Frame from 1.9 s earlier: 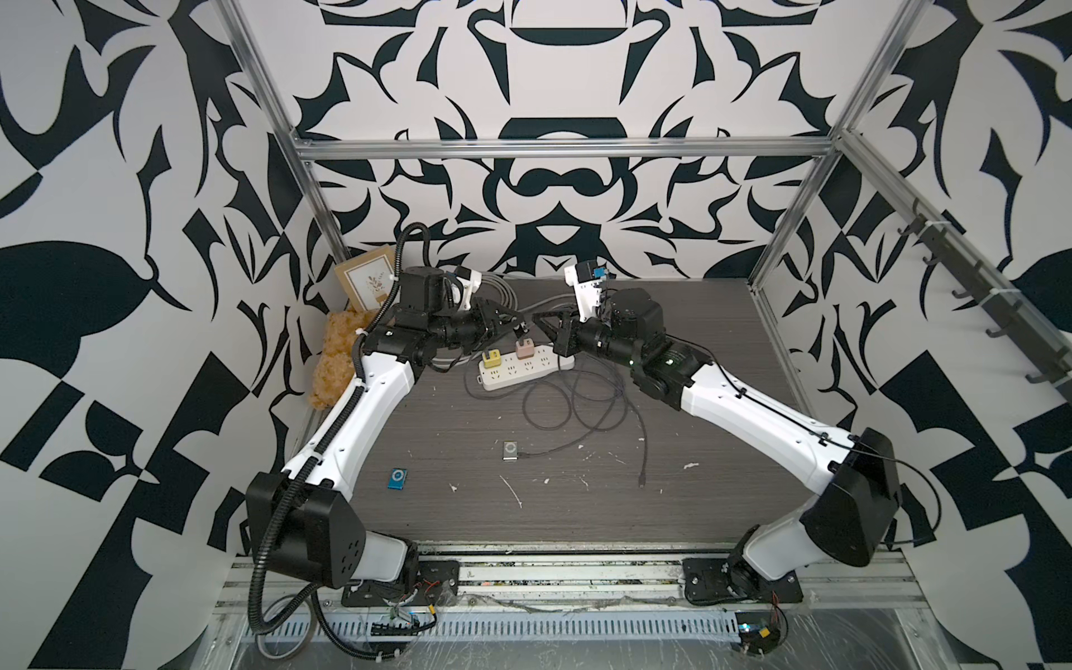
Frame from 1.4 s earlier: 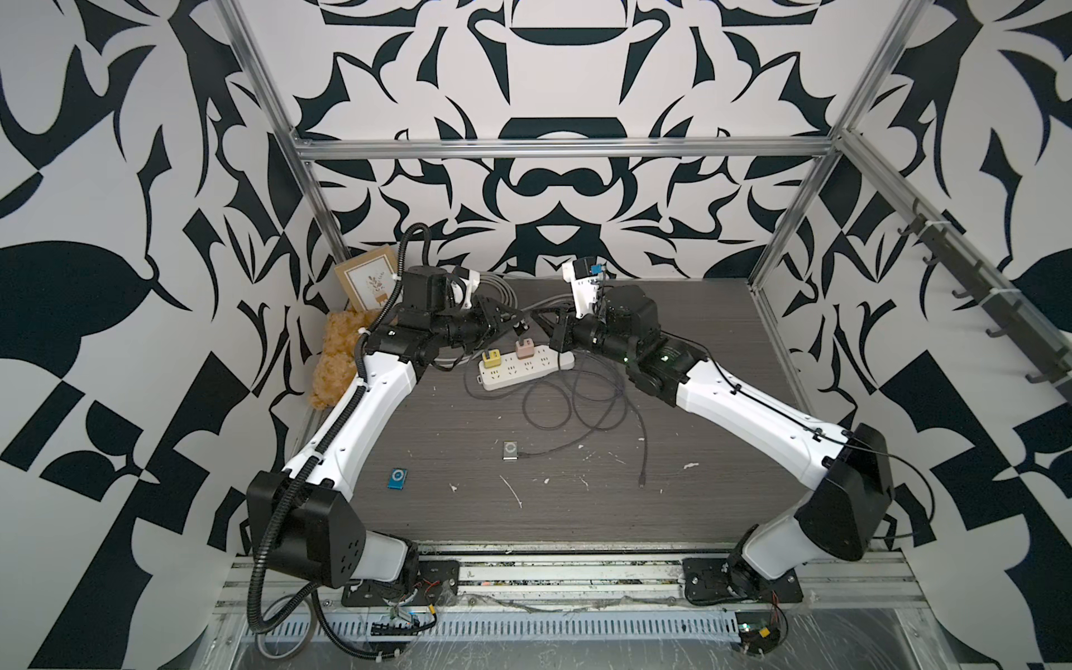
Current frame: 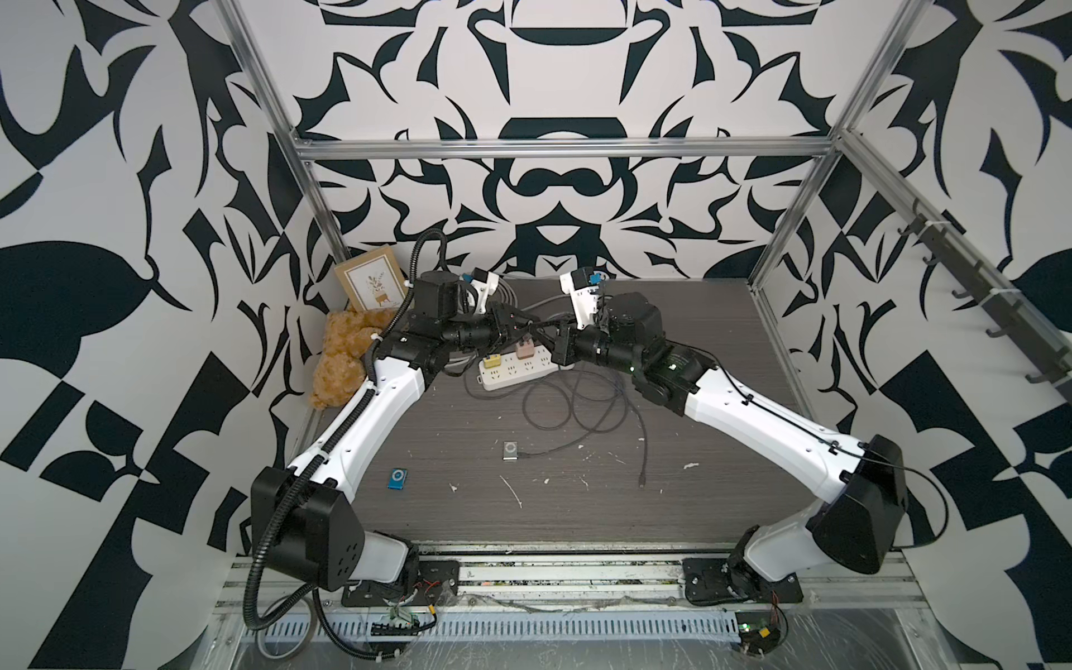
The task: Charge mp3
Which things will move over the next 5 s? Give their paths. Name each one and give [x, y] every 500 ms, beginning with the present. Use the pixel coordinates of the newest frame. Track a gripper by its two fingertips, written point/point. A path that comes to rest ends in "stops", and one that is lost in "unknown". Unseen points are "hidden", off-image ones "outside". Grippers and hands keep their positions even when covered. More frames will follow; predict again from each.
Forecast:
robot's right gripper: [531, 326]/[532, 326] [545, 318]/[546, 318] [551, 323]/[552, 323] [560, 316]/[560, 316] [557, 318]/[558, 318] [555, 322]/[555, 322] [553, 321]/[554, 321] [551, 328]/[551, 328] [552, 324]/[552, 324] stops

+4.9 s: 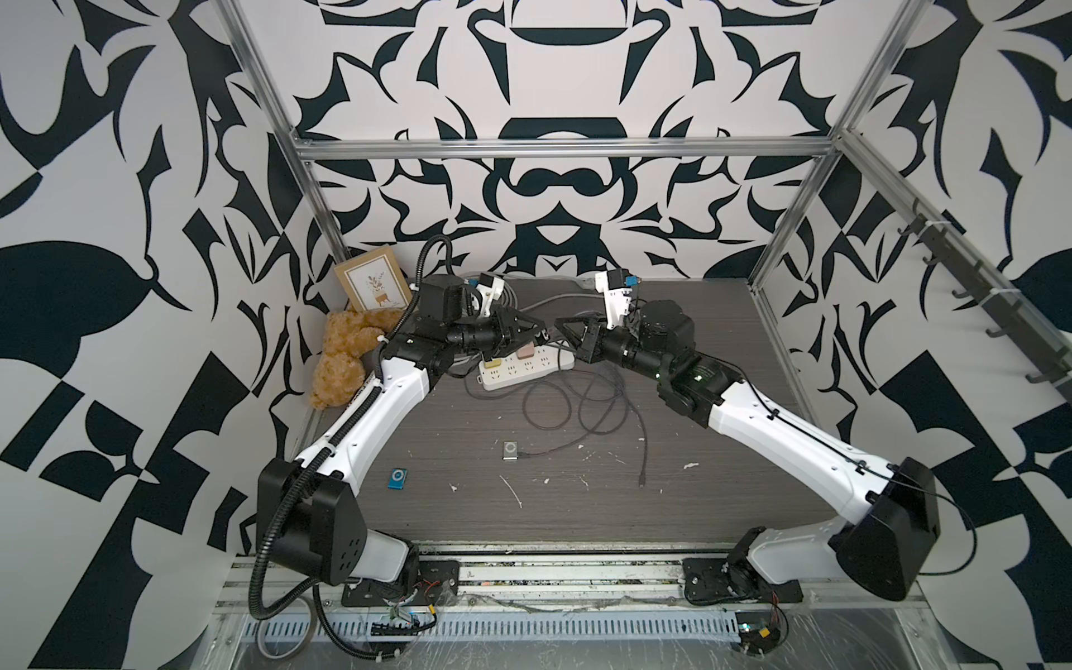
black mp3 player: [539, 337] [539, 337] [539, 337] [539, 338] [536, 339] [533, 340] [530, 340] [527, 340] [527, 348] [527, 358] [506, 386]
robot's left gripper: [539, 333]/[545, 327] [539, 332]/[545, 325] [538, 332]/[544, 325] [538, 333]/[544, 327] [538, 335]/[543, 329] [534, 336]/[540, 330] [530, 337]/[537, 329] [527, 336]/[534, 329] [527, 339]/[533, 331] [532, 351]/[539, 344] [488, 390]/[498, 384]
robot's right gripper: [558, 321]/[559, 321] [558, 323]/[559, 323] [556, 322]/[557, 322] [555, 322]/[556, 322] [553, 328]/[554, 327] [545, 328]/[546, 328] [541, 328]/[542, 328] [538, 329]/[539, 329] [538, 327]/[539, 327] [550, 332]/[565, 332] [573, 357]/[593, 372]

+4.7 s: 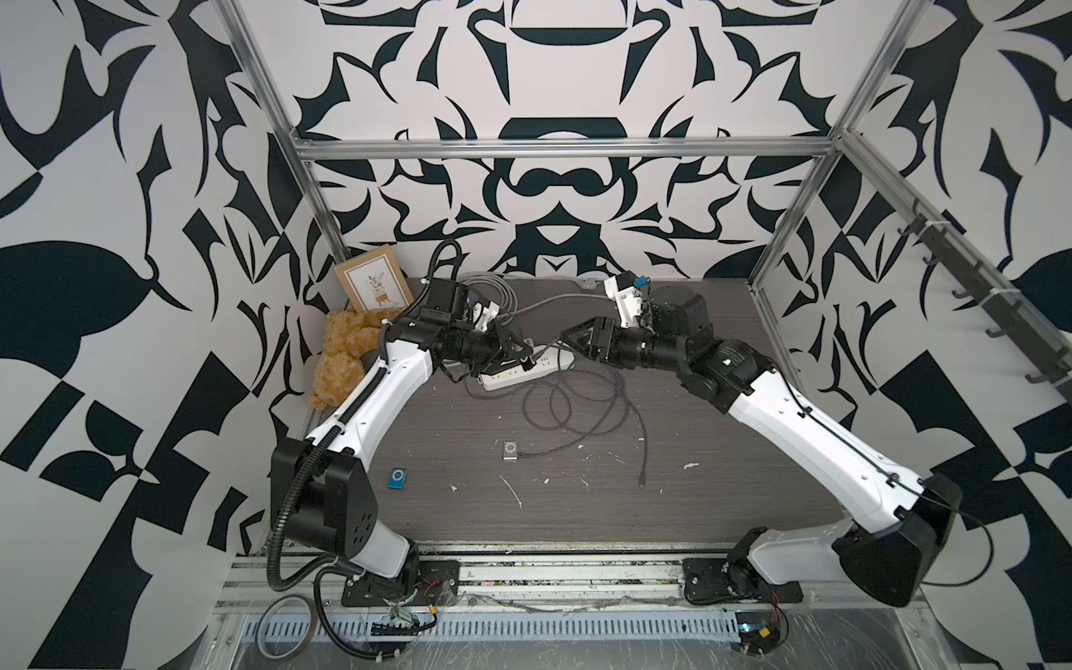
black mp3 player: [528, 362] [492, 403] [463, 436] [457, 436] [451, 437] [447, 437] [446, 437] [446, 437] [444, 437] [440, 435] hidden
green usb charger: hidden hidden [596, 335] [596, 334] [596, 332] [594, 333] [589, 336] [584, 338] [578, 344] [572, 353] [570, 357]
dark grey usb cable: [576, 389] [565, 391] [556, 393] [555, 392] [553, 391] [552, 390] stops
robot's left gripper: [524, 359]/[531, 352] [465, 427]/[477, 421] [454, 437]/[478, 430] [454, 412]/[485, 401] [465, 387]/[494, 374] [485, 382]/[513, 371] [538, 327]/[570, 312] [548, 328]/[580, 319] [559, 347]/[582, 333] [563, 357]/[577, 345] [563, 362]/[571, 355]
robot's right gripper: [562, 335]/[576, 340] [627, 313]/[652, 330] [599, 337]/[624, 339] [592, 333]/[615, 334] [583, 331]/[602, 333] [589, 337]/[602, 339] [595, 330]/[608, 332] [582, 344]/[593, 345] [571, 354]/[582, 354] [566, 359]/[577, 358] [561, 364]/[572, 363]

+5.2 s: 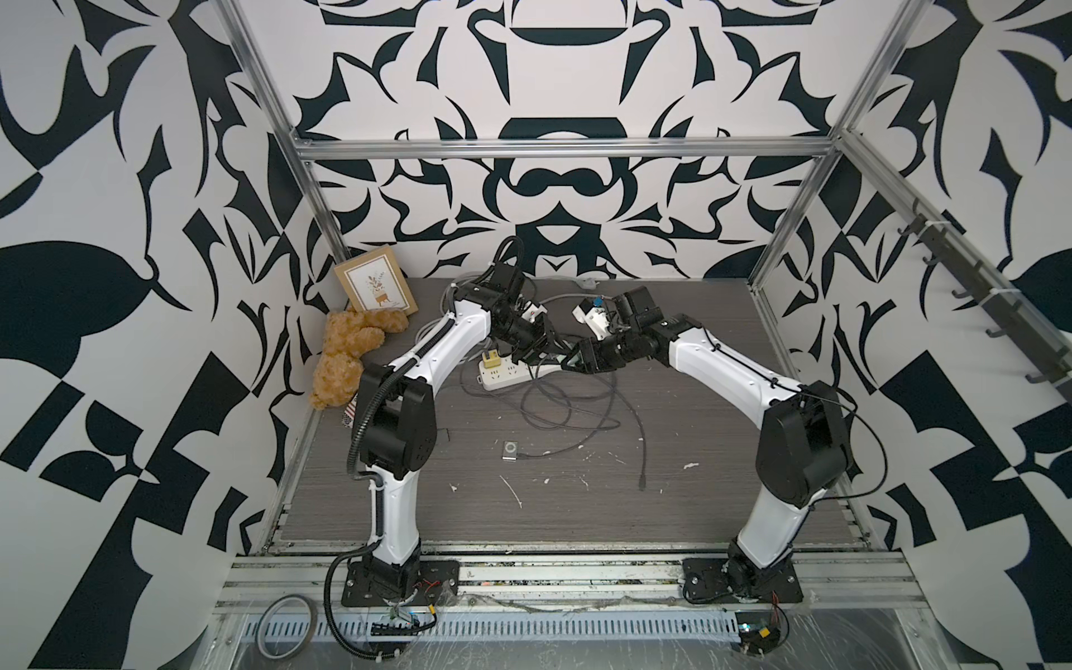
robot's left gripper: [563, 362]/[571, 355] [564, 361]/[572, 354] [561, 360]/[569, 353] [563, 361]/[571, 353] [562, 360]/[570, 353] [564, 361]/[572, 354] [563, 361]/[571, 353] [558, 356]/[576, 336] [521, 313]/[542, 286] [498, 316]/[524, 298] [483, 318]/[516, 311]
robot's right gripper: [561, 364]/[572, 363] [576, 383]/[591, 371] [570, 384]/[586, 356] [564, 368]/[575, 345] [562, 363]/[568, 347] [560, 369]/[569, 345] [563, 361]/[569, 347] [568, 359]/[572, 353] [570, 362]/[576, 356] [561, 349]/[565, 343] [554, 350]/[557, 344]

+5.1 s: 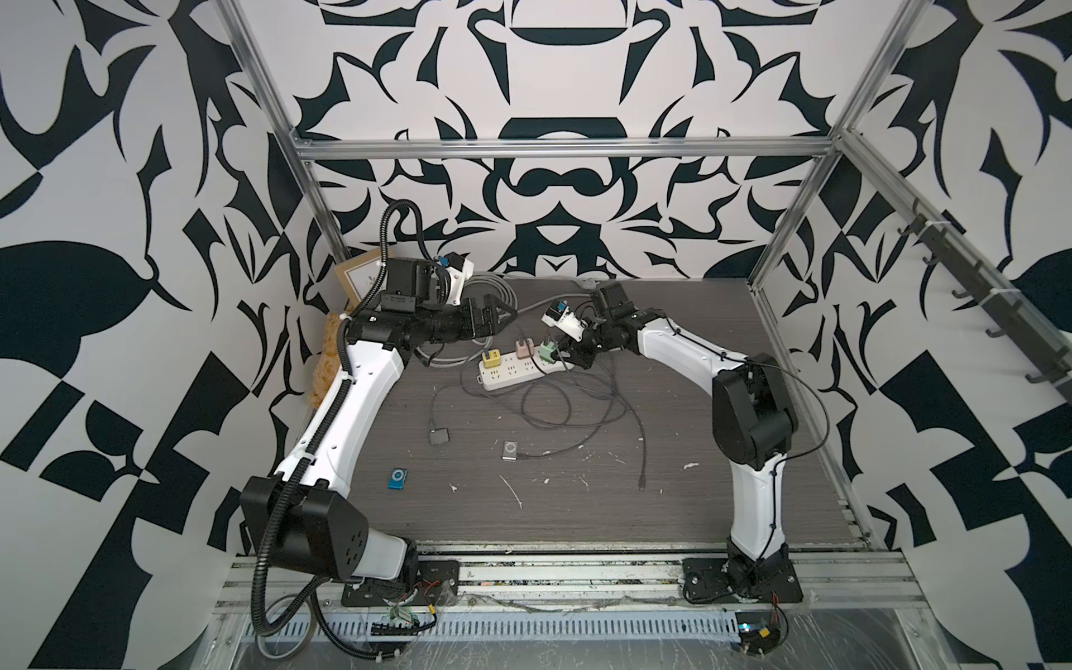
white power strip: [524, 367] [524, 367] [524, 367] [524, 367] [523, 365] [519, 375] [519, 386] [519, 389] [515, 385] [508, 379] [506, 374]
yellow usb charger: [491, 358] [491, 358] [491, 358] [491, 358] [489, 357] [484, 362] [484, 377] [485, 380] [482, 377] [476, 370] [473, 366]
pink usb charger: [524, 348] [524, 348] [524, 348] [524, 348] [523, 347] [519, 357] [519, 368] [519, 370] [516, 367] [510, 361] [507, 359]
robot's left gripper: [483, 322]/[515, 314] [478, 326]/[511, 320] [475, 339]/[508, 334] [480, 346]/[512, 338] [487, 327]/[494, 324] [498, 332]/[504, 329] [531, 365]/[535, 363] [538, 368]/[542, 367] [534, 358]/[545, 354] [517, 325]/[533, 316] [527, 316]/[542, 304]
robot's right gripper: [551, 353]/[554, 347] [552, 359]/[553, 352] [551, 353]/[551, 345] [551, 353]/[550, 345] [548, 351]/[547, 344] [546, 366]/[544, 358] [545, 373]/[543, 365] [548, 379]/[546, 371] [550, 375]/[548, 366] [551, 368]/[550, 359] [556, 363]/[556, 354]

